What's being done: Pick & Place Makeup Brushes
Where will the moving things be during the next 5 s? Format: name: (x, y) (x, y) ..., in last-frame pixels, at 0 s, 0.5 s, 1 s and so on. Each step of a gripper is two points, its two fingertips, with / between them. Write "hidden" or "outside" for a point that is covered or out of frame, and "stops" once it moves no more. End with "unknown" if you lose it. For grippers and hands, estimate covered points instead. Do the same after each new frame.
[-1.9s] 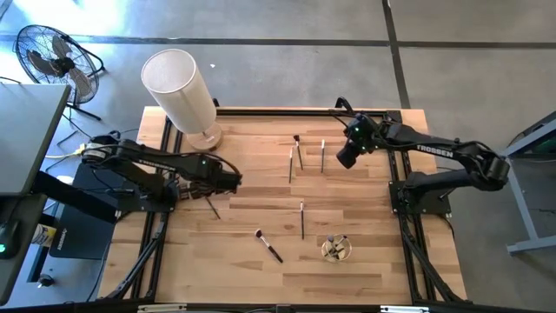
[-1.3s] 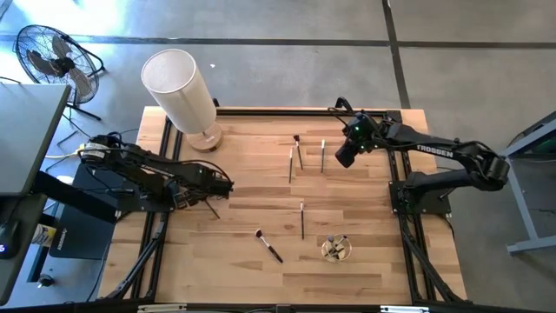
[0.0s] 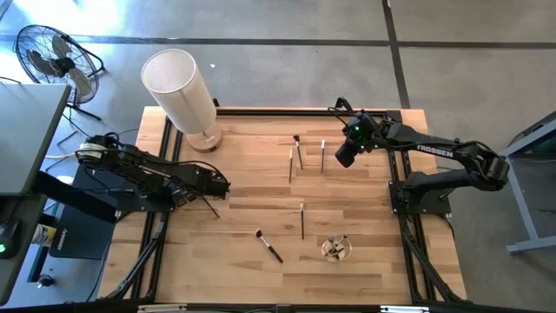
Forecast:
thin dark makeup brush: (209, 203) (207, 204) (214, 202) hidden hidden hidden (349, 234) (346, 247) (341, 246) (337, 245) (337, 244)
robot's left gripper: (195, 191)/(203, 187) (199, 187)/(199, 187) (213, 185)/(213, 185) (255, 171)/(255, 172) (286, 155)/(286, 155) (336, 181)/(336, 181) (368, 222)/(368, 222) (359, 241)/(359, 242) (357, 235)/(357, 238) (344, 198)/(345, 207) (292, 169)/(292, 169)
robot's right gripper: (340, 148)/(343, 145) (340, 148)/(343, 145) (341, 148)/(344, 145) (343, 151)/(347, 149) (353, 171)/(356, 168) (348, 177)/(351, 174) (349, 177)/(351, 174) (349, 177)/(352, 174) (349, 177)/(352, 174) (348, 174)/(350, 171) (336, 156)/(338, 154)

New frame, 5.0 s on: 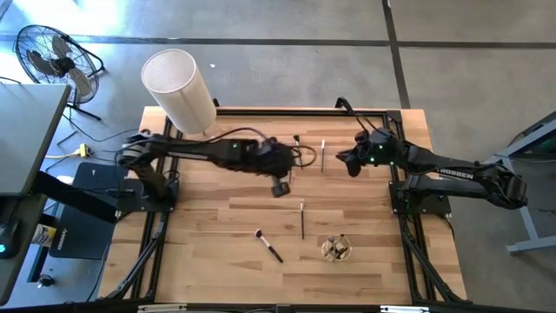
thin white-tipped makeup brush: (322, 156) (323, 156) (324, 156) (324, 156) (327, 156) (332, 156) (335, 156) hidden (349, 208) (346, 229) (340, 242)
robot's left gripper: (292, 169)/(292, 169) (258, 181)/(258, 181) (250, 180)/(250, 180) stops
robot's right gripper: (336, 156)/(338, 154) (321, 130)/(324, 127) (319, 135)/(324, 134) (323, 139)/(328, 138) (322, 140)/(327, 139) (322, 148)/(323, 148) (322, 163)/(322, 163) (337, 176)/(337, 176) (348, 193)/(348, 193) (348, 224)/(348, 224) (343, 233)/(343, 233)

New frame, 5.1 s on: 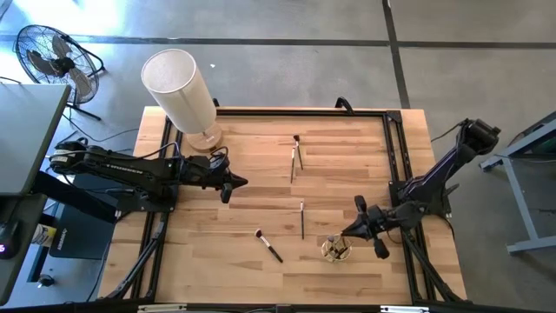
black brow comb brush: (299, 152) (299, 152) (299, 152) (299, 152) (299, 152) (299, 152) (300, 152) (307, 152) (312, 155) (326, 165) (341, 207)
robot's right gripper: (342, 236)/(342, 236) (344, 240)/(342, 234) (338, 199)/(338, 195) (303, 154)/(303, 153) (290, 139)/(295, 135) (292, 137)/(302, 133) (294, 139)/(303, 137) (301, 147)/(302, 147) (302, 149)/(303, 149) (316, 147)/(317, 147) (341, 198)/(341, 198)

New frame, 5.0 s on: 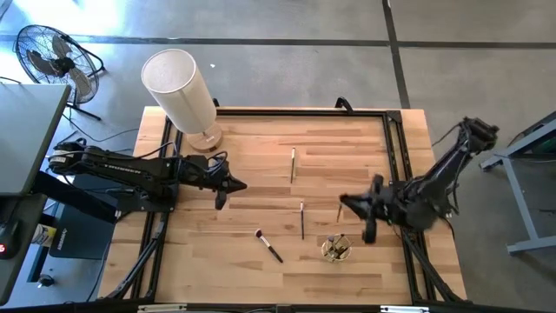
black brow comb brush: (341, 207) (338, 239) (337, 242) (335, 245) stops
large black and silver makeup brush: (269, 246) (269, 246) (269, 246) (269, 246) (269, 246) (269, 246) (269, 246) (270, 247) (271, 248) (270, 242) (282, 219)
robot's left gripper: (247, 187)/(247, 187) (247, 190)/(247, 190) (247, 205)/(247, 205) (251, 193)/(251, 193) (261, 184)/(261, 184) (265, 209)/(265, 209) (255, 236)/(255, 236) (254, 233)/(260, 230) (258, 235)/(264, 232) (262, 234)/(263, 233) (279, 192)/(279, 192)
robot's right gripper: (341, 198)/(341, 198) (339, 229)/(339, 229) (333, 243)/(334, 236) (324, 200)/(324, 199) (334, 179)/(334, 179) (345, 176)/(345, 176) stops

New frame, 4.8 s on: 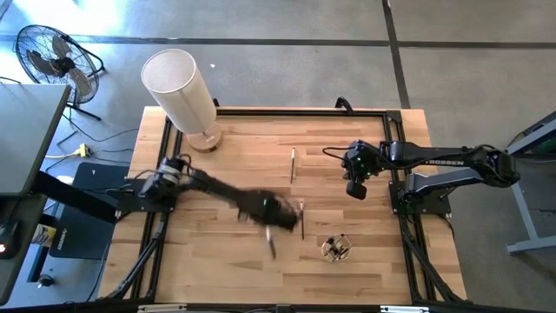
large black and silver makeup brush: (269, 238) (301, 190) hidden (324, 171) (328, 173) (339, 174) (350, 190) (351, 223) (342, 242) (336, 246) (335, 246)
robot's left gripper: (268, 220)/(268, 220) (292, 158)/(292, 158) (307, 145)/(307, 145) (328, 148)/(328, 148) (332, 153)/(333, 153) (327, 150)/(330, 158) (321, 171)/(321, 179) (313, 200)/(313, 207) (310, 226)/(311, 234) (307, 232)/(308, 241) (308, 208)/(312, 215)
robot's right gripper: (344, 178)/(344, 178) (330, 177)/(330, 176) (317, 170)/(316, 163) (317, 173)/(316, 166) (317, 173)/(316, 170) (333, 179)/(332, 177) (346, 185)/(346, 183) (346, 229)/(346, 226) (339, 242)/(340, 239) (337, 253)/(337, 242) (344, 223)/(345, 215)

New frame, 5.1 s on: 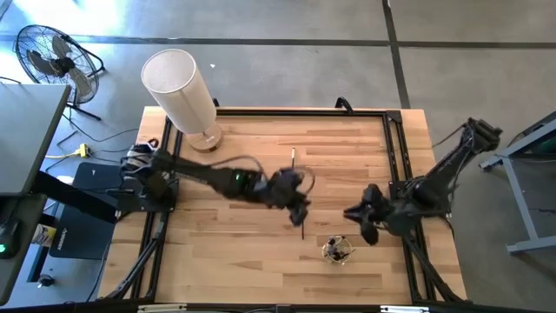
robot's left gripper: (307, 199)/(311, 205) (298, 153)/(303, 156) (288, 144)/(293, 146) (289, 146)/(294, 148) (288, 146)/(293, 149) (301, 148)/(305, 153) (301, 209)/(301, 210) (280, 245)/(280, 245) (247, 231)/(247, 231) (234, 205)/(234, 205) (220, 197)/(220, 197)
robot's right gripper: (344, 216)/(345, 213) (347, 192)/(348, 191) (346, 180)/(347, 180) (345, 178)/(346, 178) (345, 178)/(345, 178) (345, 178)/(345, 178) (345, 179)/(345, 179) (331, 187)/(331, 187) (298, 193)/(298, 193) (290, 188)/(290, 188) (297, 191)/(297, 191)

